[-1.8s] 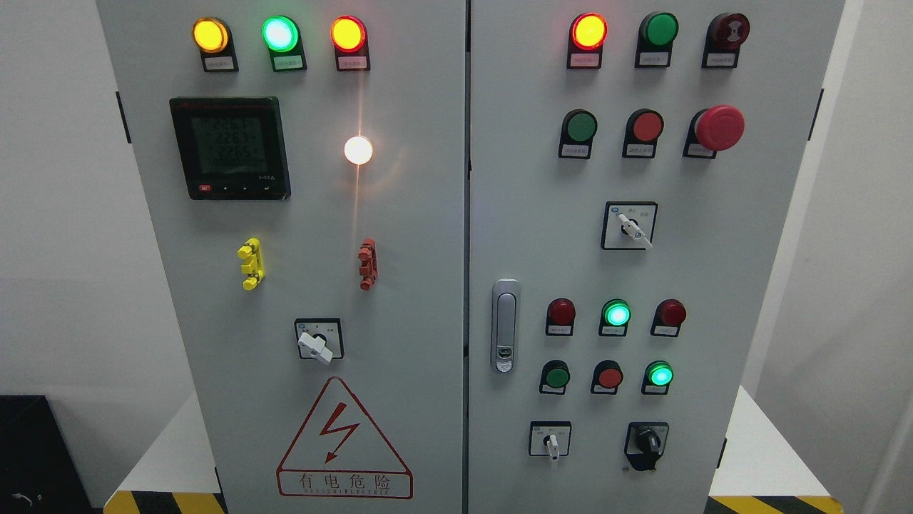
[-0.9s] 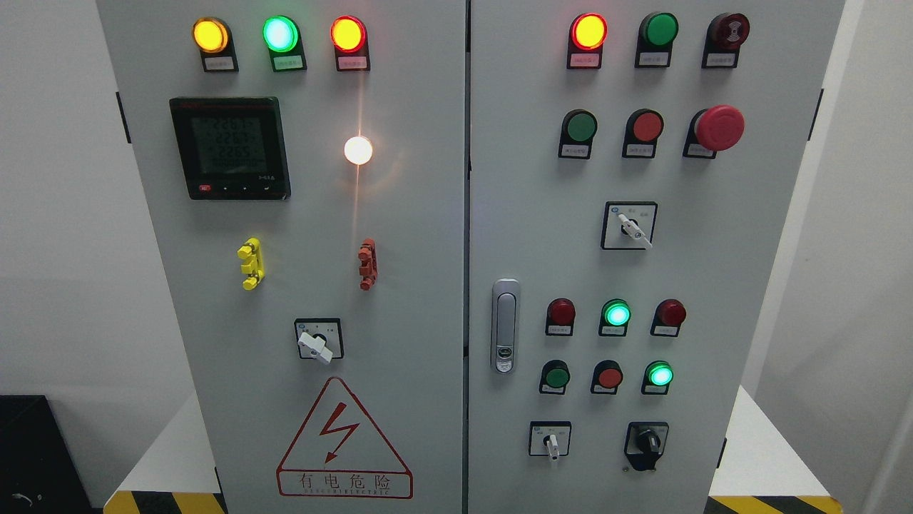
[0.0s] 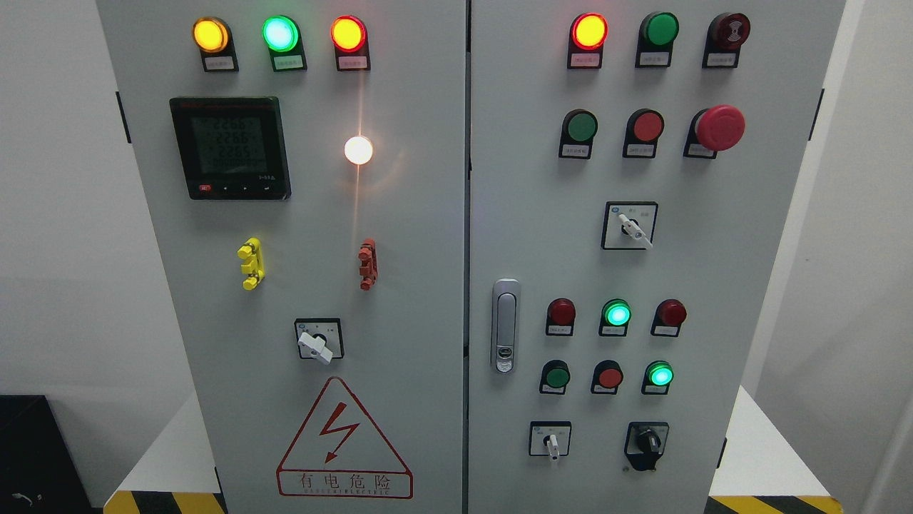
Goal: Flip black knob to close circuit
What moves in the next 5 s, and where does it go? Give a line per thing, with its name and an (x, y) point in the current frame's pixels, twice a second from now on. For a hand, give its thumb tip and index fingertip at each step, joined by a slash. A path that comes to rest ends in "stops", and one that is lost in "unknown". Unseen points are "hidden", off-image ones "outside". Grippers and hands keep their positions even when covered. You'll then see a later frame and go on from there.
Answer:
grey robot hand: outside outside outside outside outside outside outside outside (629, 491)/(684, 482) (629, 474)/(683, 466) (630, 463)/(683, 457)

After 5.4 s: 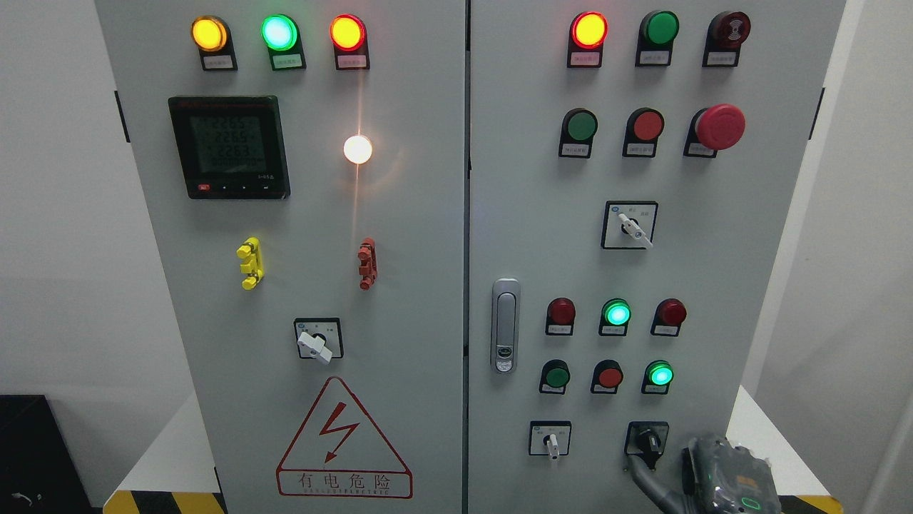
grey robot hand: (633, 458)/(686, 453) (635, 457)/(691, 454) (639, 459)/(695, 455) (645, 461)/(700, 455) (653, 463)/(706, 455) (658, 464)/(712, 455) (653, 464)/(709, 455) (649, 463)/(705, 455) (645, 463)/(702, 455) (642, 467)/(698, 460) (636, 475)/(685, 479)

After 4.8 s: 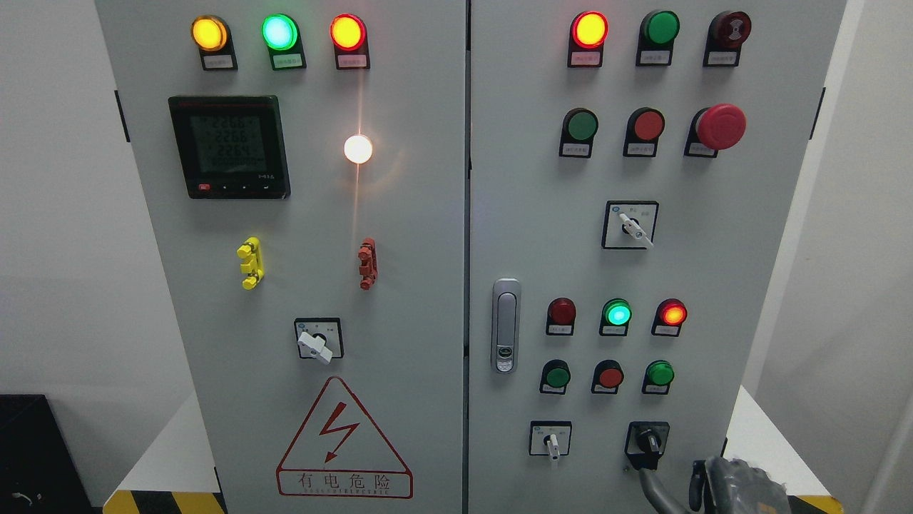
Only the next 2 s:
grey robot hand: (643, 471)/(698, 465) (623, 483)/(662, 504) (640, 494)/(662, 500) (670, 499)/(698, 511) (676, 503)/(696, 497)

